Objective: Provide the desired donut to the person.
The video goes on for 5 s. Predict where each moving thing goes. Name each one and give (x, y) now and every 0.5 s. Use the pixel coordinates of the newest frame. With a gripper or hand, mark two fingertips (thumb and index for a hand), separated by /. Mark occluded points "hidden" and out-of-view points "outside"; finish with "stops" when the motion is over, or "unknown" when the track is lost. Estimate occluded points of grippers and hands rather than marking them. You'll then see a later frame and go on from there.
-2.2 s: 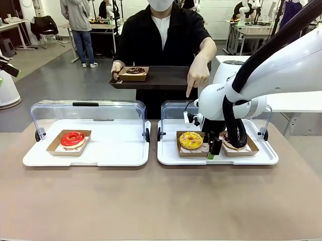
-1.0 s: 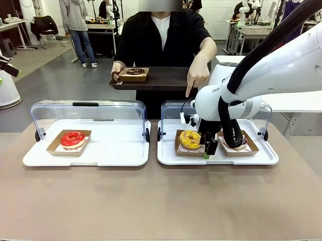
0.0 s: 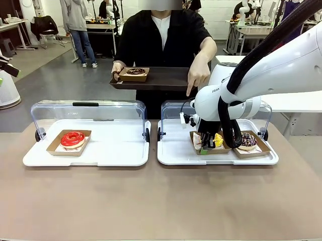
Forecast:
yellow glazed donut in cardboard box: (210, 143) (210, 143) (208, 142) (218, 130) (218, 93) (206, 72) (200, 70) (200, 68) (200, 68) (194, 73) (185, 80)
chocolate crumb donut in cardboard box: (134, 74) (134, 75) (133, 75) (133, 74) (133, 74) (131, 74) (130, 73) (128, 71) (125, 85) (124, 88) (124, 89)
dark serving tray with handles: (153, 78) (153, 79) (152, 79) (152, 79) (152, 78) (150, 79) (149, 78) (149, 76) (150, 90) (150, 94) (150, 95)
hand on the left: (118, 72)/(117, 79) (118, 72)/(117, 80) (117, 72)/(116, 79) (117, 72)/(115, 79) (116, 71)/(115, 79) (115, 71)/(114, 79) (113, 71)/(111, 79) (110, 69)/(109, 77) (104, 80)/(102, 91) (102, 83)/(100, 94) (101, 84)/(99, 96)
hand on the right: (190, 82)/(188, 96) (190, 83)/(187, 96) (190, 83)/(187, 96) (189, 81)/(187, 95) (189, 75)/(188, 87) (191, 73)/(191, 82) (192, 72)/(193, 81) (192, 70)/(193, 79) (200, 81)/(201, 93) (204, 84)/(203, 96) (206, 85)/(204, 97)
robot's right gripper: (202, 153)/(202, 154) (202, 153)/(202, 153) (200, 149)/(200, 150) (209, 142)/(209, 143) (207, 97)/(207, 97) (187, 72)/(187, 72) (185, 73)/(184, 73) (185, 72)/(185, 72) (185, 72)/(185, 72) (185, 72)/(185, 72) (176, 82)/(176, 82)

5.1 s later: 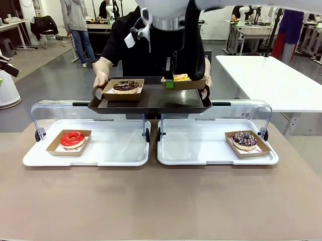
yellow glazed donut in cardboard box: (184, 82) (180, 87) (177, 92) (175, 93) (174, 93) (173, 92) (173, 91) (173, 90) (186, 82) (212, 72) (238, 68)
chocolate crumb donut in cardboard box: (124, 89) (125, 90) (126, 90) (126, 89) (125, 89) (125, 88) (124, 88) (125, 86) (141, 79) (178, 75) (221, 75)
dark serving tray with handles: (150, 95) (152, 96) (153, 96) (153, 95) (151, 95) (151, 94) (150, 94) (151, 92) (166, 84) (199, 77) (233, 74)
hand on the left: (101, 84)/(99, 96) (102, 85)/(101, 96) (104, 85)/(102, 96) (103, 84)/(102, 96) (103, 84)/(101, 95) (102, 83)/(100, 95) (102, 83)/(100, 94) (103, 81)/(101, 92) (120, 75)/(119, 86) (161, 73)/(162, 83) (211, 79)/(211, 85)
hand on the right: (206, 85)/(204, 97) (207, 85)/(205, 97) (207, 85)/(206, 97) (206, 84)/(205, 97) (205, 84)/(204, 96) (204, 83)/(203, 95) (204, 82)/(203, 94) (203, 81)/(203, 92) (206, 74)/(210, 84) (216, 66)/(224, 72) (229, 61)/(235, 65)
robot's right gripper: (171, 86)/(171, 86) (160, 91)/(160, 92) (165, 95)/(164, 100) (165, 93)/(163, 101) (165, 89)/(163, 101) (178, 73)/(178, 84) (234, 52)/(243, 63) (274, 79)/(286, 91) (276, 82)/(287, 94) (277, 82)/(288, 94) (304, 84)/(317, 87)

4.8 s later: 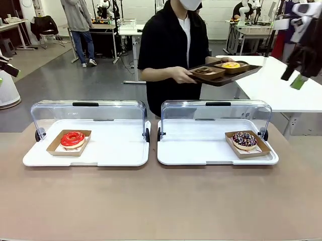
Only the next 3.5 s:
yellow glazed donut in cardboard box: (232, 67) (247, 69) (254, 73) (262, 77) (269, 81) stops
chocolate crumb donut in cardboard box: (207, 73) (242, 78) (253, 82) (264, 87) (275, 91) stops
dark serving tray with handles: (223, 72) (248, 76) (256, 80) (265, 84) (274, 87) stops
hand on the left: (192, 74)/(196, 82) (239, 86)/(235, 89) (252, 90)/(249, 94) (265, 94)/(262, 99) (278, 98)/(276, 103) stops
hand on the right: (223, 60)/(233, 64) (236, 63)/(238, 67) (241, 67)/(244, 68) (246, 71)/(249, 70) (250, 75)/(254, 72) (253, 74)/(255, 70) stops
robot's right gripper: (286, 81)/(296, 88) (321, 78)/outside outside outside stops

